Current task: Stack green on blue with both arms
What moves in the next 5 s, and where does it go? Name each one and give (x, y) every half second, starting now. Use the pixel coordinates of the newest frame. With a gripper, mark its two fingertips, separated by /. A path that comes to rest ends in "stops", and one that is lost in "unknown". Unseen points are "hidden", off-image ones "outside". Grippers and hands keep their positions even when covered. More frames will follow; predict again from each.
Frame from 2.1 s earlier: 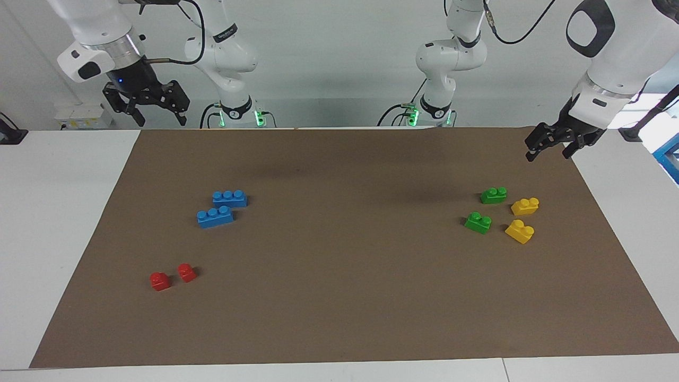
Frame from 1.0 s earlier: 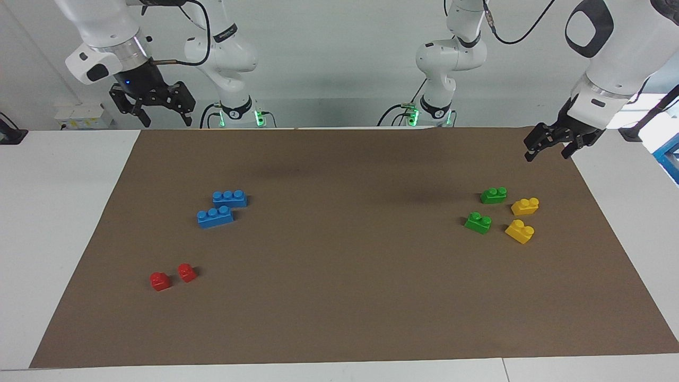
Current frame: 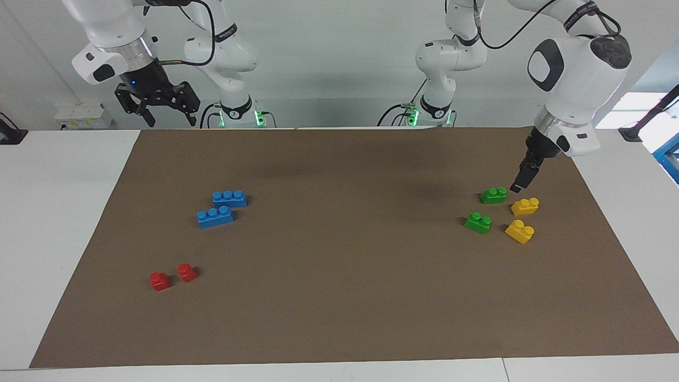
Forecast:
robot's left gripper: (516, 190)/(525, 168) (506, 204)/(510, 182) (500, 222)/(503, 201) (495, 237)/(498, 215) (484, 240)/(489, 218) (482, 239)/(486, 218) (482, 240)/(485, 220) (481, 240)/(485, 221) (482, 240)/(486, 221) (482, 238)/(484, 224) (485, 235)/(487, 227)
robot's right gripper: (154, 124)/(192, 123) (155, 133)/(193, 133) (160, 162)/(194, 165) (185, 175)/(201, 194) (189, 192)/(194, 216) (188, 199)/(191, 224) (198, 203)/(201, 228) stops

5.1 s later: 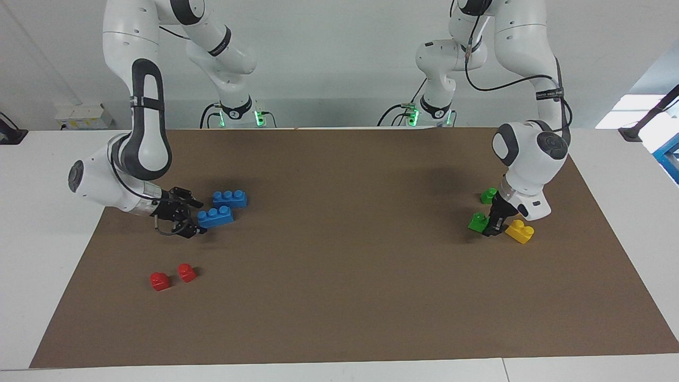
blue three-stud brick: (215, 218) (215, 218) (215, 218) (218, 216) (233, 204) (300, 195) (337, 194) (342, 200) (347, 202) stops
green two-stud brick: (482, 223) (490, 217) (494, 202) (482, 197) (466, 196) (466, 194) (465, 193) (446, 191) (406, 185) (379, 183) (362, 183)
robot's left gripper: (487, 234)/(488, 227) (498, 227)/(500, 218) (499, 214)/(500, 204) (478, 208)/(476, 197) (476, 206)/(473, 195) (477, 205)/(473, 195) (476, 205)/(473, 195) (459, 203)/(457, 193) (414, 196)/(413, 186) (386, 194)/(385, 185) (368, 193)/(366, 185)
robot's right gripper: (202, 208)/(205, 231) (203, 209)/(206, 232) (206, 217)/(208, 226) (208, 214)/(210, 223) (260, 186)/(262, 196) (309, 190)/(310, 199) (331, 192)/(332, 200) (332, 199)/(333, 207) (340, 200)/(340, 208) stops

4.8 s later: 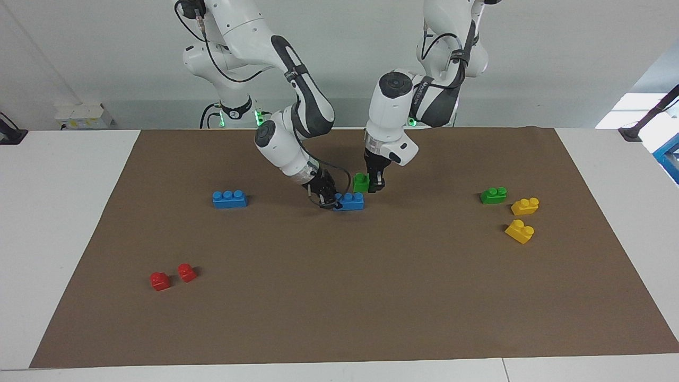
green two-stud brick: (364, 183) (360, 185) (355, 190) stops
robot's left gripper: (372, 193)/(371, 184) (368, 196)/(366, 188) (365, 200)/(363, 191) (361, 200)/(360, 192) (361, 203)/(360, 195) (373, 210)/(369, 189) (413, 210)/(408, 188) (445, 218)/(443, 195) (487, 221)/(492, 198) (521, 206)/(541, 190) (532, 186)/(562, 178)
robot's right gripper: (340, 200)/(340, 208) (340, 200)/(341, 208) (340, 200)/(341, 208) (340, 200)/(341, 208) (340, 200)/(341, 208) (337, 195)/(339, 212) (329, 196)/(330, 218) (299, 202)/(299, 226) (267, 197)/(272, 219) (226, 175)/(242, 189) (178, 157)/(205, 165)

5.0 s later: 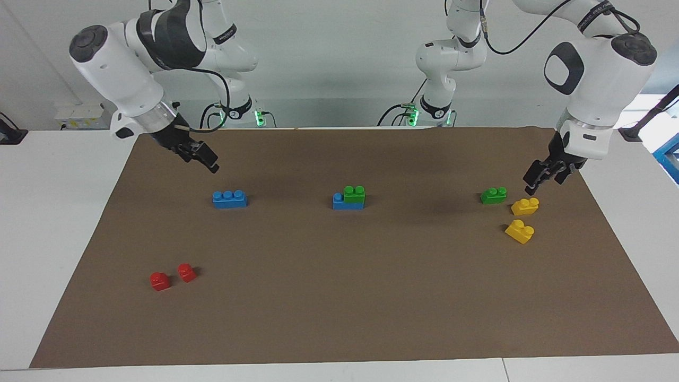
robot's left gripper: (532, 185)/(562, 177) (531, 177)/(564, 172) (526, 171)/(559, 166) (524, 163)/(557, 159) stops
robot's right gripper: (175, 156)/(202, 163) (149, 128)/(186, 129) (186, 125)/(224, 123) (194, 138)/(230, 135) (187, 140)/(223, 139) (184, 140)/(221, 139) (169, 146)/(205, 145) (164, 149)/(201, 149) (156, 149)/(194, 150) stops

